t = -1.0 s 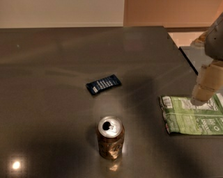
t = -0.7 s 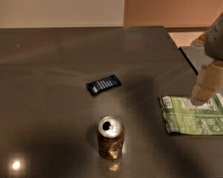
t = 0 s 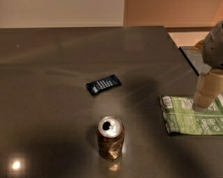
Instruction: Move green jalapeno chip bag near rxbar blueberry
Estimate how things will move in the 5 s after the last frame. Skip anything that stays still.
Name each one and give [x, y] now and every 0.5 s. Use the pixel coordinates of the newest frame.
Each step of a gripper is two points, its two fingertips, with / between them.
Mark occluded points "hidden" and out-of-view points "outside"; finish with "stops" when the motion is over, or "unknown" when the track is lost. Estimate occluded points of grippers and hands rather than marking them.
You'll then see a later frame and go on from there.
green jalapeno chip bag: [197, 115] [197, 115] [197, 115] [197, 115] [197, 115] [197, 115] [197, 115] [197, 115] [197, 114] [191, 104] [183, 92]
robot gripper: [198, 110]/[190, 51] [199, 118]/[186, 60] [199, 123]/[184, 67] [198, 126]/[182, 73] [197, 129]/[182, 78] [196, 132]/[182, 82] [195, 136]/[182, 86] [189, 131]/[179, 92] [184, 126]/[177, 98] [176, 108]/[172, 94] [167, 95]/[164, 86]

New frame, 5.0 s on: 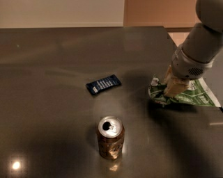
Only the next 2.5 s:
green jalapeno chip bag: [183, 92] [171, 85] [159, 78] [151, 74] [145, 72] [142, 78]
robot gripper: [167, 95]/[164, 86] [156, 88]/[153, 78] [145, 81]/[143, 71] [137, 77]/[135, 68] [131, 75]/[130, 66] [131, 78]/[129, 65]

